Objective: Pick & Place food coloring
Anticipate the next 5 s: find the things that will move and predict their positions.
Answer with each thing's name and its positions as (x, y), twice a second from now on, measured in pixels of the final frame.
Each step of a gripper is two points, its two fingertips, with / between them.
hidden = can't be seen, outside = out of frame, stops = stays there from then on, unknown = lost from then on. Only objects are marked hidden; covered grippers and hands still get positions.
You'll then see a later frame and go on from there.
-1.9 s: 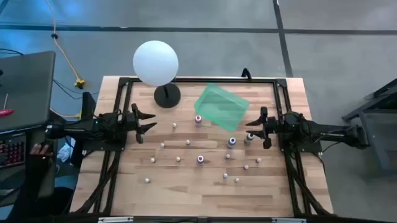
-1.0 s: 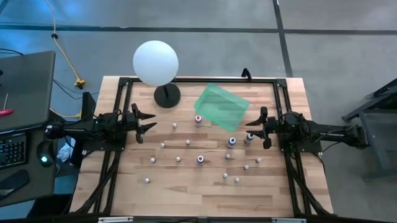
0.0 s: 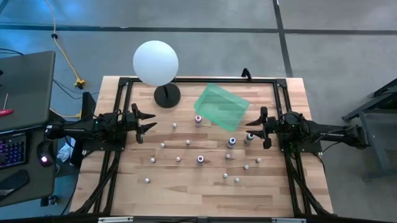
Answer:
teal food coloring bottle: (249, 139) (249, 139) (249, 139) (249, 139) (249, 139) (249, 139) (249, 139) (249, 139) (249, 139) (248, 137) (246, 126)
robot's left gripper: (156, 116)/(157, 123) (156, 116)/(157, 123) (156, 116)/(157, 123) (156, 116)/(157, 123) (156, 116)/(157, 123) (156, 116)/(157, 123) (151, 109)/(153, 116) (149, 106)/(150, 113) (148, 106)/(150, 113) (148, 106)/(150, 113) (144, 99)/(147, 106)
robot's right gripper: (246, 131)/(245, 125) (246, 131)/(245, 125) (246, 131)/(245, 125) (246, 131)/(245, 125) (246, 128)/(245, 123) (246, 125)/(246, 119) (247, 130)/(246, 125) (246, 139)/(245, 134) (244, 135)/(244, 130) (243, 132)/(243, 131) (245, 111)/(246, 110)

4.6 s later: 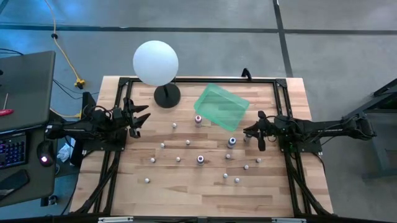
teal food coloring bottle: (247, 137) (246, 123) (245, 109) (244, 103) stops
blue food coloring bottle: (231, 143) (231, 143) (231, 143) (231, 143) (231, 143) (231, 143) (231, 143) (230, 142) (230, 142) (228, 137) (233, 111)
robot's left gripper: (148, 106)/(150, 113) (142, 97)/(145, 102) stops
robot's right gripper: (243, 132)/(243, 131) (249, 102)/(249, 101) (243, 94)/(244, 93) (240, 96)/(241, 95) (235, 94)/(238, 91) (227, 134)/(226, 129) (227, 140)/(226, 135) (226, 140)/(225, 137) (226, 140)/(225, 137) (224, 133)/(224, 132) (231, 107)/(232, 106)

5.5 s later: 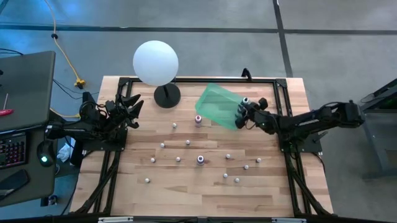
pink food coloring bottle: (198, 121) (198, 121) (198, 121) (198, 121) (198, 118) (218, 113) (232, 115) (235, 115) hidden (235, 115) (235, 115)
robot's left gripper: (140, 95)/(143, 100) (140, 95)/(143, 100) (140, 95)/(143, 100) (143, 99)/(145, 105) (143, 100)/(145, 106) (143, 99)/(145, 105) (143, 97)/(145, 103) (143, 98)/(145, 103) (144, 100)/(146, 106) (160, 117)/(159, 125) (196, 138)/(195, 144)
robot's right gripper: (238, 105)/(240, 103) (234, 104)/(236, 101) (218, 110)/(219, 105) (193, 117)/(195, 113) (195, 116)/(195, 114) (213, 102)/(214, 101) (227, 111)/(228, 109) (230, 114)/(232, 112) (225, 110)/(226, 108) (231, 108)/(233, 106) (231, 117)/(232, 114)

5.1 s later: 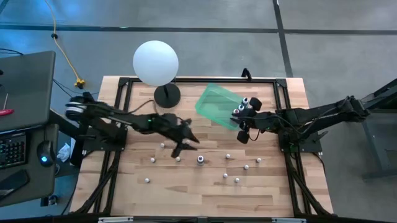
purple food coloring bottle: (200, 160) (200, 160) (207, 152) (213, 144) (223, 132) (234, 118) stops
robot's left gripper: (200, 144)/(198, 150) (204, 157)/(201, 164) (203, 157)/(201, 162) (214, 147)/(213, 151) (227, 119)/(227, 123) (239, 112)/(239, 116) (236, 113)/(237, 117) (236, 116)/(237, 121) (232, 109)/(232, 118) (187, 123)/(184, 132) (189, 137)/(187, 145)
robot's right gripper: (230, 118)/(232, 115) (231, 120)/(232, 116) (231, 120)/(232, 117) (231, 120)/(232, 117) (234, 117)/(236, 114) (244, 116)/(246, 113) (244, 117)/(246, 114) (244, 118)/(246, 115) (243, 119)/(245, 117) (233, 125)/(234, 122) (229, 130)/(230, 127)

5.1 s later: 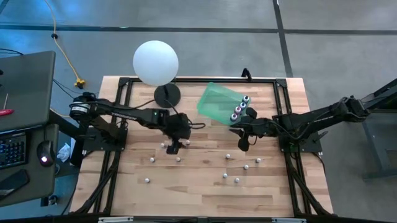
small white-capped vial: (187, 142) (186, 143) (186, 143) (198, 131) (207, 123) hidden hidden (213, 105) stops
robot's left gripper: (188, 139)/(186, 147) (191, 142)/(190, 149) (190, 141)/(189, 148) (199, 138)/(198, 140) (219, 108)/(220, 111) (213, 98)/(214, 101) (213, 97)/(215, 102) (208, 91)/(210, 97) (204, 93)/(205, 99) stops
robot's right gripper: (229, 129)/(230, 127) (229, 129)/(230, 127) (229, 129)/(230, 127) (229, 127)/(230, 124) (229, 127)/(230, 124) (229, 126)/(230, 123) (229, 129)/(229, 126) (228, 151)/(228, 148) (227, 159)/(227, 156) (230, 163)/(229, 160) (233, 159)/(233, 156)

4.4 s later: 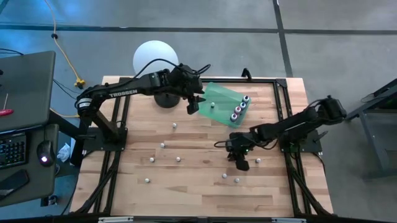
robot's left gripper: (204, 93)/(206, 99) (204, 93)/(206, 99) (204, 93)/(206, 99) (204, 93)/(206, 99) (184, 99)/(185, 105) (169, 92)/(171, 98) stops
robot's right gripper: (228, 161)/(228, 159) (234, 160)/(234, 157) (234, 161)/(233, 157) (238, 159)/(238, 154) (236, 159)/(236, 156) (209, 126)/(209, 123) (216, 98)/(217, 95) (220, 99)/(221, 96) (222, 108)/(222, 102) (223, 159)/(220, 153) (224, 179)/(222, 173)

